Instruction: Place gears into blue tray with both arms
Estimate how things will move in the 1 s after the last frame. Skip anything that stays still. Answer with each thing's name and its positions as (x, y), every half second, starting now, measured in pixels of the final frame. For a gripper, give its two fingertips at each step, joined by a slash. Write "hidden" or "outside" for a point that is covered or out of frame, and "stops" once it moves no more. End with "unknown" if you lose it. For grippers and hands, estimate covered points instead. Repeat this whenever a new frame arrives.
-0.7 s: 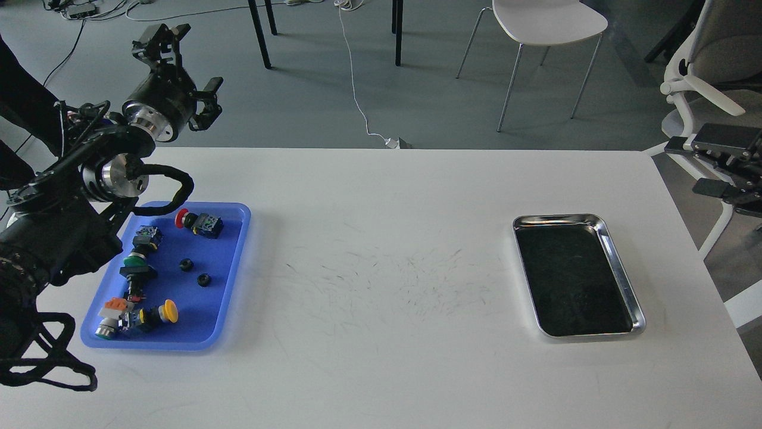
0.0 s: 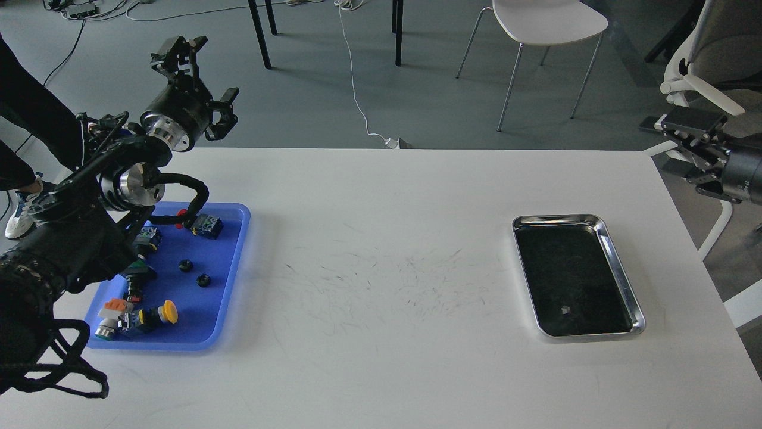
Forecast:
robot's right gripper: (645, 124)/(668, 163) (708, 27)/(663, 87) (723, 53)/(661, 98)

